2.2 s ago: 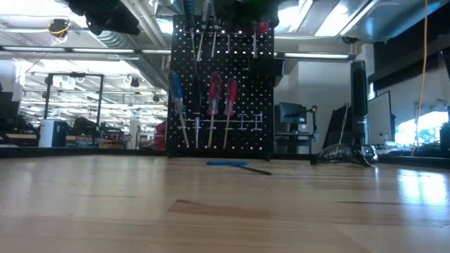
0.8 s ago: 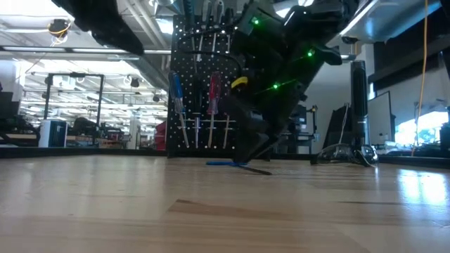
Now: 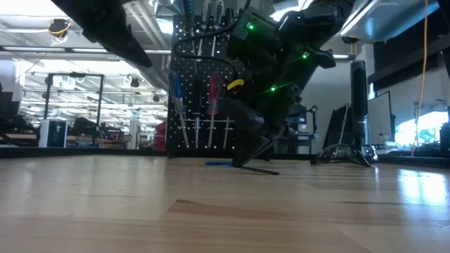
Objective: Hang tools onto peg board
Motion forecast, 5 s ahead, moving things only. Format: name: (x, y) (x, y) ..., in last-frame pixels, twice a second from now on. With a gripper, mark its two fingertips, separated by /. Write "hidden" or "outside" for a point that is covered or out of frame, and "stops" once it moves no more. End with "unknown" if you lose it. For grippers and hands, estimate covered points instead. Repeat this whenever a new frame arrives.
blue T-handle hex key: (239, 167) (239, 169) (239, 170) (238, 170) (238, 170) (236, 170) (235, 171) (239, 170) (245, 170) (250, 169) (252, 170)
robot's left gripper: (151, 64)/(150, 61) (162, 104)/(157, 103) (169, 142)/(169, 143) (169, 161)/(167, 161) (169, 163)/(166, 164) (185, 157)/(182, 158) (184, 176)/(180, 179) (185, 170)/(181, 172) (180, 149)/(177, 147) (184, 158)/(180, 160) (188, 174)/(183, 177)
robot's right gripper: (246, 180)/(246, 180) (235, 170)/(235, 170) (230, 155)/(230, 155) (225, 156)/(232, 155) (222, 162)/(229, 162) (223, 168)/(230, 167) (220, 189)/(225, 187) (222, 188)/(222, 188) (225, 145)/(225, 145) (228, 145)/(229, 145) (224, 157)/(230, 155)

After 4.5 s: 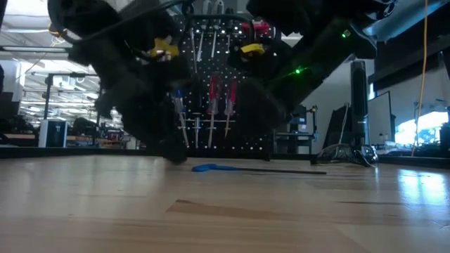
robot's left gripper: (184, 158)/(180, 160) (188, 174)/(183, 177) (195, 177)/(190, 179) (192, 166)/(186, 168) (188, 148)/(182, 152) (190, 158)/(185, 163) (186, 157)/(181, 161) (228, 113)/(226, 113) (231, 163)/(229, 166) (223, 174)/(222, 174) (219, 168)/(219, 168)
robot's right gripper: (228, 145)/(229, 145) (224, 157)/(230, 155) (220, 184)/(223, 183) (222, 178)/(222, 178) (220, 154)/(220, 154) (217, 154)/(219, 154) (222, 135)/(223, 134) (294, 117)/(293, 116) (317, 107)/(317, 105) (316, 106)/(317, 105) (323, 105)/(322, 104)

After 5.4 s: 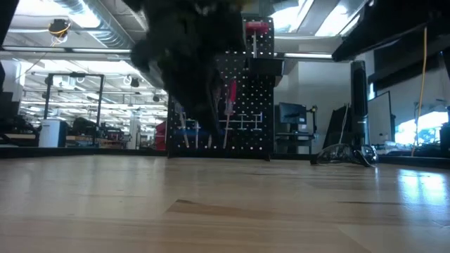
blue T-handle hex key: (228, 133) (193, 87) (187, 44) (188, 16) (198, 6) (204, 5) hidden hidden hidden hidden hidden
robot's left gripper: (214, 134)/(214, 134) (193, 82)/(193, 82) (192, 34)/(192, 34) outside outside outside outside outside outside outside outside
robot's right gripper: (337, 58)/(335, 62) (355, 55)/(349, 61) (309, 56)/(309, 61) outside outside outside outside outside outside outside outside

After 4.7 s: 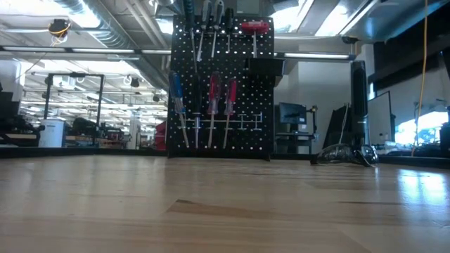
blue T-handle hex key: hidden hidden hidden hidden (187, 2) (199, 17) (205, 20) (211, 23) (214, 24) (214, 25) hidden
robot's left gripper: outside outside outside outside outside (187, 8)/(187, 8) (187, 9)/(187, 9) (193, 16)/(194, 15) (193, 16)/(193, 16) (193, 17)/(194, 15) (182, 5)/outside
robot's right gripper: outside outside outside outside outside (219, 30)/(227, 23) (218, 33)/(225, 28) (218, 41)/(221, 38) (222, 46)/(224, 43) (223, 45)/(223, 44) (225, 41)/(225, 40)

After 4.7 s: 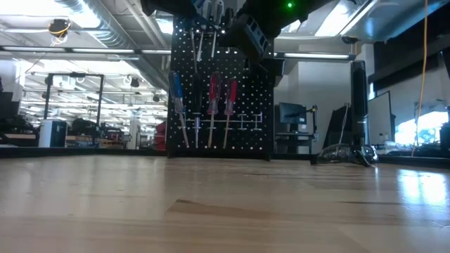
blue T-handle hex key: (214, 25) hidden hidden hidden hidden hidden (241, 1) (238, 1) (238, 1) (236, 1) (231, 1)
robot's left gripper: (193, 18)/(194, 14) outside outside outside outside outside outside outside outside outside outside
robot's right gripper: (223, 45)/(223, 44) (229, 29)/(229, 28) (236, 15)/(236, 15) (241, 28)/(241, 29) (238, 19)/(239, 19) outside outside outside outside outside outside

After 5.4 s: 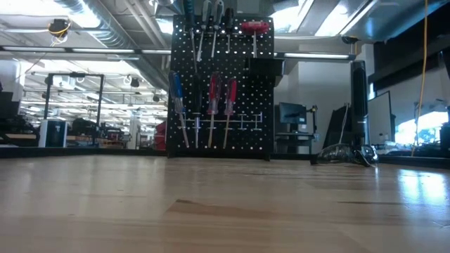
blue T-handle hex key: hidden (172, 108) (134, 169) (134, 169) (131, 169) (128, 169) (130, 143) (138, 100) (154, 61) (170, 22) (171, 36)
robot's left gripper: outside outside (164, 75)/(157, 73) (139, 141)/(123, 141) (138, 163)/(124, 165) (136, 173)/(129, 174) (132, 170)/(132, 170) (141, 102)/(141, 102) outside outside outside
robot's right gripper: outside outside (271, 23)/(269, 38) (262, 78)/(261, 86) (261, 76)/(260, 85) (261, 76)/(260, 85) (261, 77)/(260, 85) (274, 47)/(269, 62) outside/(273, 4) outside outside

